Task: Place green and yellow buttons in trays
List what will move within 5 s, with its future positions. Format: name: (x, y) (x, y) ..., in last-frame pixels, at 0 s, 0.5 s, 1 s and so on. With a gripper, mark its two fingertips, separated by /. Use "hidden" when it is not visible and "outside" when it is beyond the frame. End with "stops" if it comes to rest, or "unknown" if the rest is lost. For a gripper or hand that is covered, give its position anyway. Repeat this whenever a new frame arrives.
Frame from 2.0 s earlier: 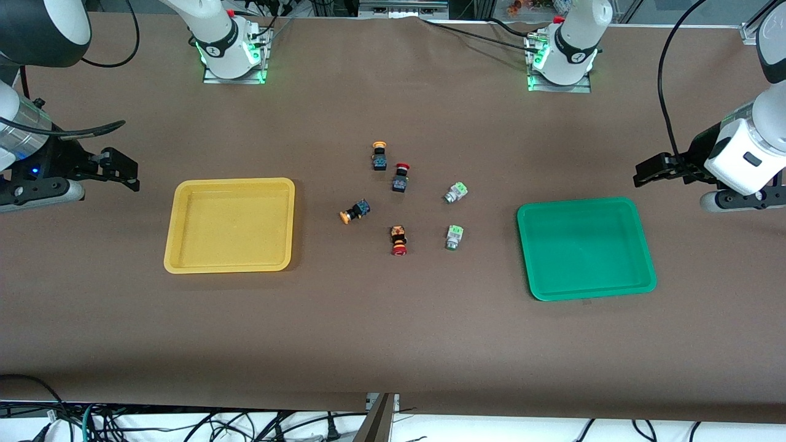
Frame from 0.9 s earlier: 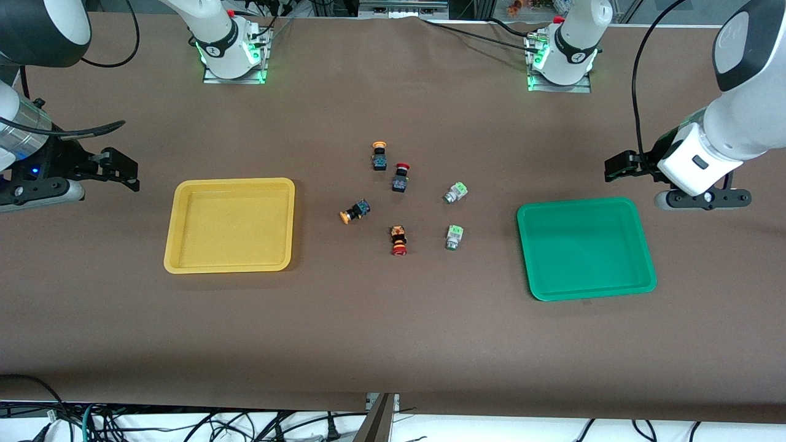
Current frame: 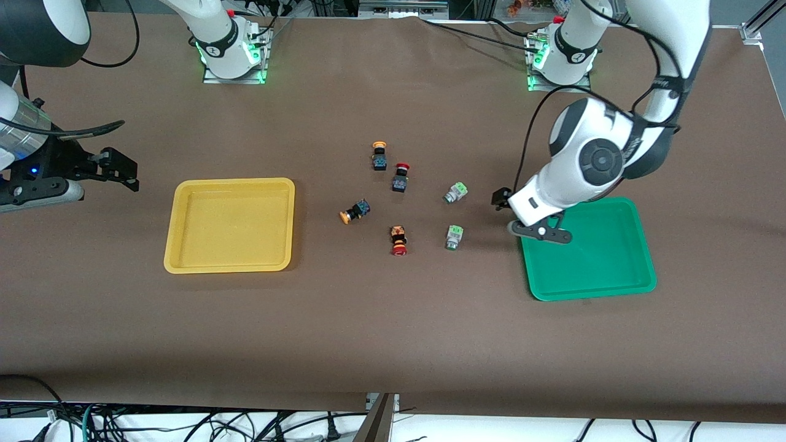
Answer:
green push button: (456, 193) (456, 193) hidden hidden hidden hidden hidden hidden (603, 223) (603, 223) hidden
robot's left gripper: (498, 207)/(533, 214) (461, 202)/(493, 212) (449, 193)/(479, 202) (442, 188)/(470, 198) (444, 190)/(464, 197) (457, 202)/(470, 206) (516, 227)/(532, 231) (577, 236)/(593, 238) (595, 228)/(610, 229) (593, 226)/(611, 228) (571, 242)/(604, 247)
robot's right gripper: (86, 196)/(136, 188) (86, 196)/(136, 188) (86, 196)/(135, 188) (83, 196)/(133, 189) (83, 196)/(133, 189) (83, 196)/(133, 189) (83, 196)/(133, 188) (83, 196)/(133, 188) (84, 196)/(133, 189) (102, 200)/(150, 192) (191, 204)/(234, 199)

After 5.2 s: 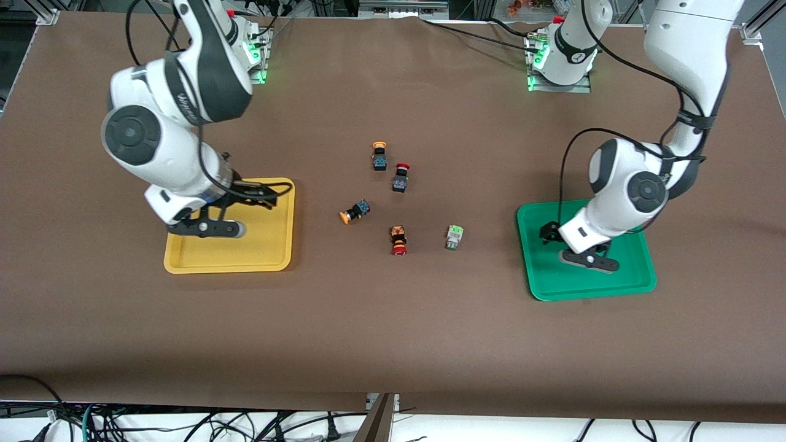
green push button: (454, 237) (454, 237) hidden hidden hidden hidden (559, 237) stops
yellow push button: (355, 212) (355, 212) (355, 212) (355, 212) (355, 212) (355, 214) (334, 220) (281, 223) (243, 221) stops
robot's left gripper: (543, 242)/(576, 249) (469, 233)/(501, 241) (437, 229)/(467, 239) (438, 230)/(462, 238) (450, 238)/(464, 242) (515, 246)/(530, 249) (566, 238)/(581, 240) (552, 230)/(565, 232) (560, 246)/(593, 251) (600, 234)/(641, 238) (635, 195)/(681, 198)
robot's right gripper: (230, 203)/(270, 206) (303, 205)/(334, 220) (339, 207)/(365, 225) (342, 207)/(366, 225) (350, 207)/(370, 222) (356, 211)/(367, 219) (337, 218)/(348, 225) (271, 221)/(286, 225) (232, 221)/(247, 222) (234, 215)/(263, 218) (329, 181)/(361, 186)

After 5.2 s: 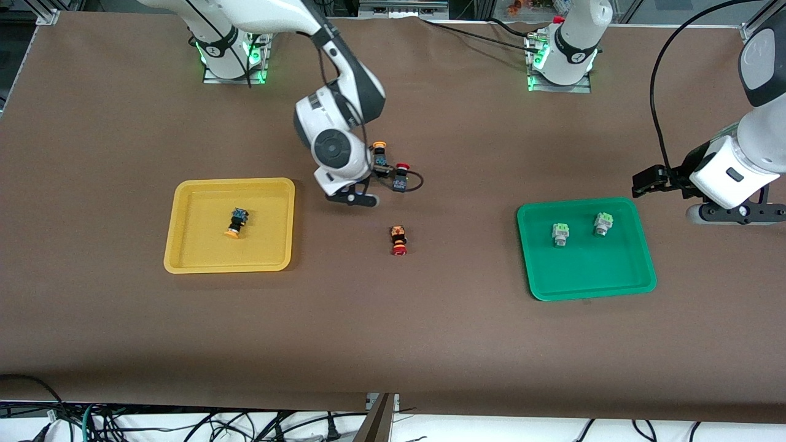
yellow push button: (379, 156) hidden hidden (371, 165) (305, 190) (277, 210) (269, 217) stops
robot's left gripper: (635, 193)/(681, 193) (643, 195)/(690, 195) (643, 195)/(690, 195) (643, 195)/(690, 195) (642, 196)/(689, 195) (642, 196)/(689, 196) (641, 197)/(687, 197) (646, 199)/(693, 199) stops
robot's right gripper: (355, 170)/(386, 175) (366, 158)/(395, 162) (370, 157)/(388, 160) (366, 166)/(380, 169) (293, 196)/(308, 196) (264, 213)/(279, 212) (252, 221)/(284, 219) (228, 221)/(264, 218) (207, 205)/(248, 197) (192, 194)/(234, 186) (160, 183)/(203, 176)

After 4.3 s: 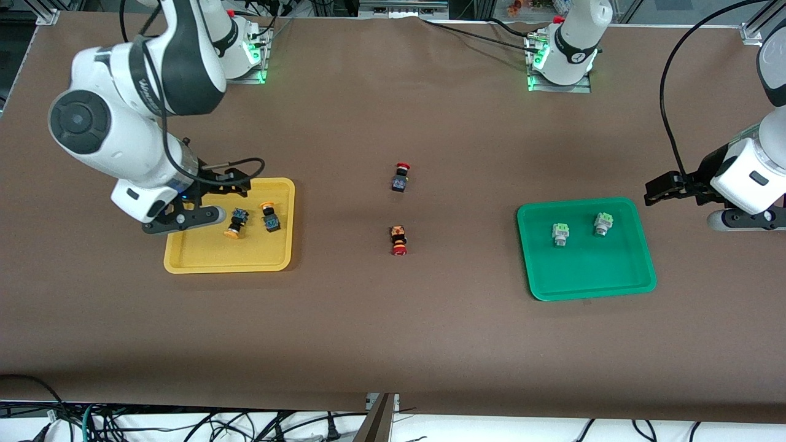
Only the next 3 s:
robot's right gripper: (202, 201)/(244, 193) (173, 190)/(216, 182) (150, 173)/(193, 165) (134, 159)/(180, 151) (124, 160)/(171, 154) (118, 162)/(165, 156) (115, 162)/(163, 156)

